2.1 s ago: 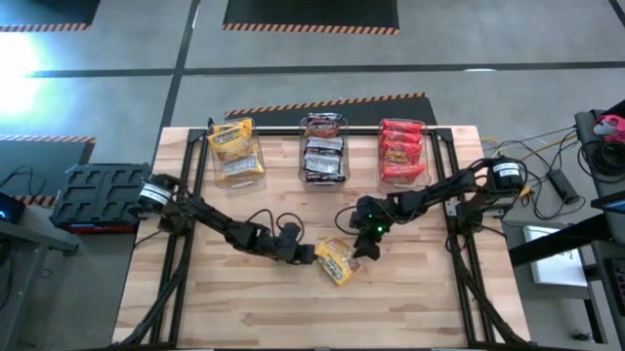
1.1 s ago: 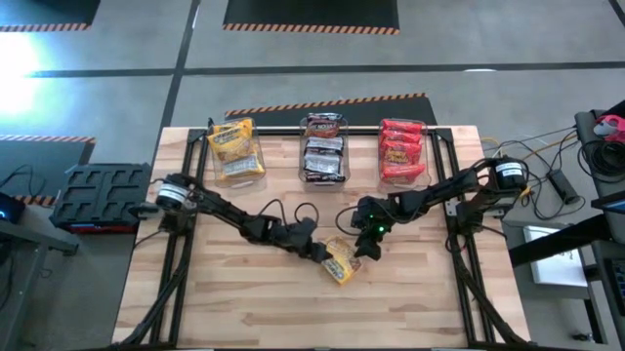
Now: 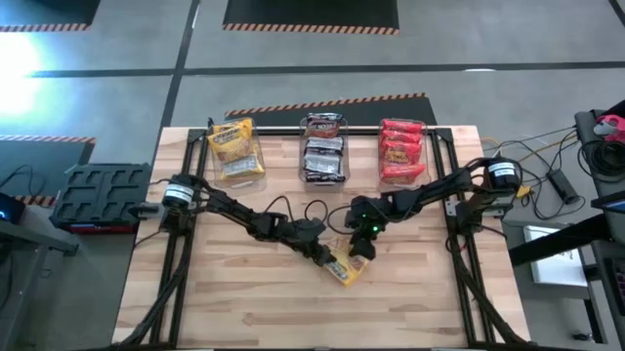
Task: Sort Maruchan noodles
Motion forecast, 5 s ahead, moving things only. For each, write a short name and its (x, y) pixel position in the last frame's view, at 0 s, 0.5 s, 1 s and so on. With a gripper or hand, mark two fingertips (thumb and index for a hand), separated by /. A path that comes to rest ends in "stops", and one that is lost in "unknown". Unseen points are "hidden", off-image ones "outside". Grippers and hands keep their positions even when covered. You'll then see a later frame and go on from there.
yellow noodle packet: (345, 260) (348, 262) (349, 264) (348, 265) (348, 268) (348, 269) (348, 269) (350, 263) (351, 254) (344, 244) (332, 228)
robot's left gripper: (330, 256)/(336, 261) (333, 258)/(336, 260) (334, 257)/(336, 259) (335, 257)/(336, 259) (335, 257)/(337, 259) (336, 255)/(338, 258) (338, 254)/(339, 256) (339, 248)/(340, 250) (331, 238)/(332, 241) (306, 208)/(306, 210) (304, 205)/(304, 211)
robot's right gripper: (351, 254)/(352, 243) (356, 250)/(357, 239) (363, 244)/(363, 232) (360, 251)/(358, 240) (357, 258)/(353, 249) (353, 260)/(347, 252) (352, 259)/(348, 254) (354, 256)/(352, 253) (354, 240)/(353, 237) (339, 228)/(338, 225) (346, 226)/(344, 222)

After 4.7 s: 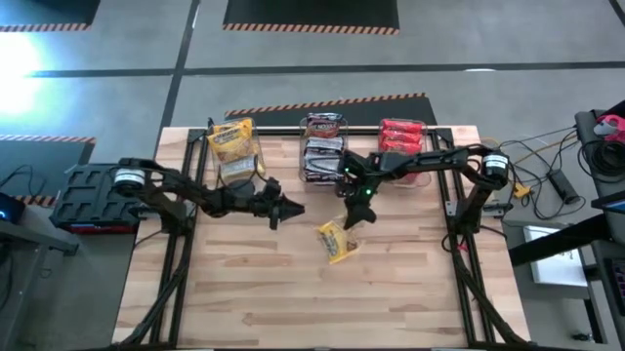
yellow noodle packet: (339, 240) (328, 220) (313, 195) (294, 165) (283, 150) (282, 151) (283, 156) (285, 158) (286, 159) (279, 158) (262, 158)
passerby's hand: outside outside outside outside outside outside outside outside outside (49, 271)/(59, 275) (95, 191)/(95, 196)
robot's left gripper: (304, 209)/(305, 211) (303, 208)/(303, 215) (289, 201)/(290, 209) (273, 181)/(274, 191) (266, 166)/(270, 176) (270, 161)/(275, 173) (273, 160)/(276, 173) (275, 162)/(277, 170) (275, 163)/(277, 170) (274, 158)/(276, 165) (264, 143)/(268, 148)
robot's right gripper: (343, 228)/(341, 224) (338, 218)/(336, 213) (324, 189)/(323, 184) (302, 158)/(301, 151) (296, 139)/(294, 132) (297, 145)/(295, 138) (298, 150)/(295, 142) (299, 155)/(295, 147) (301, 159)/(296, 149) (322, 147)/(318, 134) (328, 150)/(325, 138)

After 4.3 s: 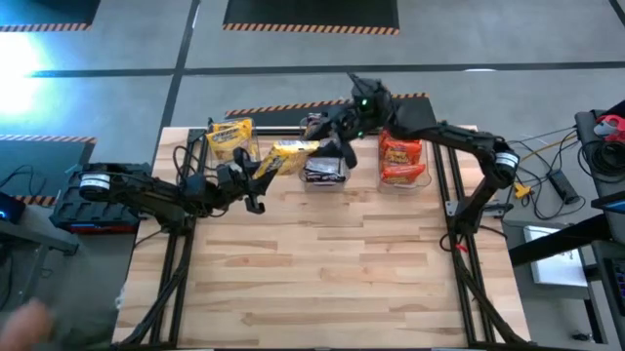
yellow noodle packet: (286, 158) (269, 158) (252, 158) (238, 158) (235, 159) (240, 161) (243, 160) (242, 164) stops
passerby's hand: (31, 303)/(45, 307) (77, 223)/(81, 228) (122, 142)/(116, 148) (158, 78)/(145, 85) outside outside outside outside outside outside outside
robot's left gripper: (275, 162)/(277, 169) (269, 148)/(273, 153) (250, 145)/(255, 150) (229, 162)/(233, 166) (226, 163)/(232, 167) (229, 165)/(234, 168) (235, 165)/(240, 169) (230, 169)/(236, 172) (226, 168)/(235, 172) (219, 157)/(231, 161) (223, 153)/(234, 157)
robot's right gripper: (309, 154)/(304, 142) (327, 150)/(325, 138) (329, 151)/(327, 139) (330, 153)/(327, 141) (330, 153)/(328, 141) (330, 153)/(327, 141) (331, 154)/(328, 142) (332, 159)/(329, 147) (332, 159)/(329, 148) (332, 159)/(329, 147) (344, 152)/(343, 140)

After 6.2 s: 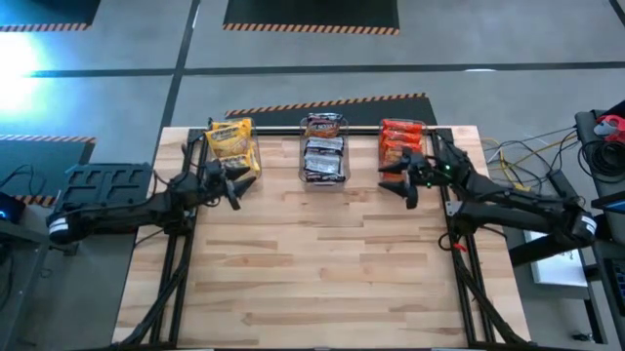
robot's left gripper: (251, 169)/(256, 177) (253, 171)/(258, 179) (255, 174)/(260, 182) (253, 171)/(257, 179) (242, 162)/(246, 170) (229, 156)/(231, 165) stops
robot's right gripper: (378, 182)/(378, 170) (385, 191)/(384, 179) (384, 193)/(383, 180) (387, 192)/(386, 179) (401, 188)/(400, 173) (413, 188)/(412, 171) (415, 188)/(414, 171) (409, 188)/(408, 172) stops

